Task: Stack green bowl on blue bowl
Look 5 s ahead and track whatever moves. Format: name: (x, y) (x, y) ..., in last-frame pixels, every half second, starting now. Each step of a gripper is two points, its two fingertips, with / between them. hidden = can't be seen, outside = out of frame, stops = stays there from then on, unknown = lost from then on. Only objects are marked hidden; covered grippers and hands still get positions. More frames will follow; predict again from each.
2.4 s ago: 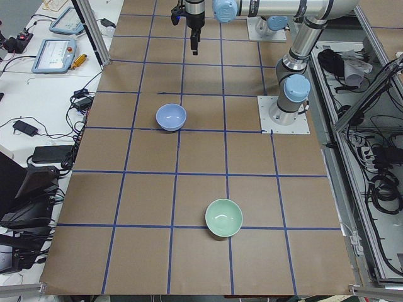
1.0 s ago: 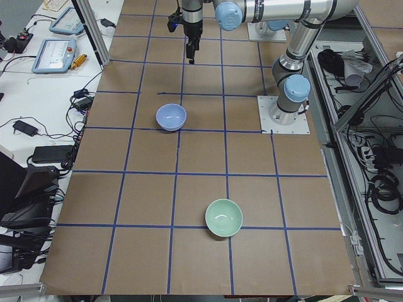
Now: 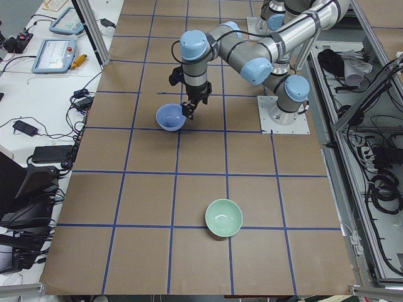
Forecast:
robot gripper: (190, 120)/(205, 105) (201, 153)/(222, 141) (211, 186)/(238, 177) (216, 201)/(244, 192) (220, 209)/(248, 201) (223, 216)/(250, 209) (223, 217)/(250, 210) (227, 218)/(247, 211) (231, 217)/(243, 213) (235, 216)/(239, 215) (235, 216)/(238, 215)

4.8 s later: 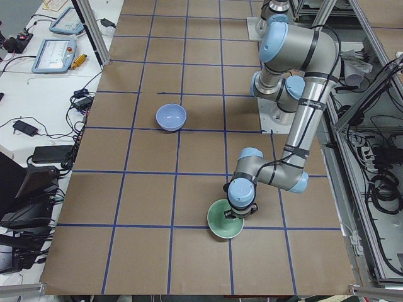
green bowl: (225, 219) (224, 218) (216, 208) (197, 181) (175, 149) (154, 117) (157, 111) (161, 106) (164, 109) (167, 112) (170, 115)
robot gripper: (235, 216)/(239, 215) (234, 215)/(238, 214) (229, 205)/(233, 204) (211, 178)/(215, 177) (190, 146)/(194, 145) (169, 114)/(173, 113) (172, 108)/(175, 107) (175, 103)/(178, 102) (174, 102)/(181, 98) (173, 102)/(184, 94) (173, 101)/(187, 90)

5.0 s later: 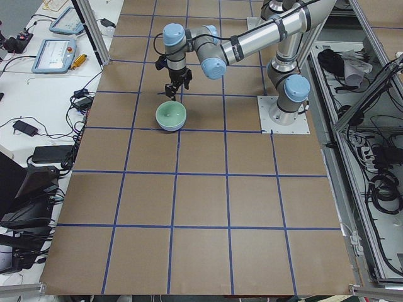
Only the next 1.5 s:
robot gripper: (173, 101)/(187, 89) (179, 83)/(188, 72) (185, 65)/(189, 54) (190, 50)/(190, 40)

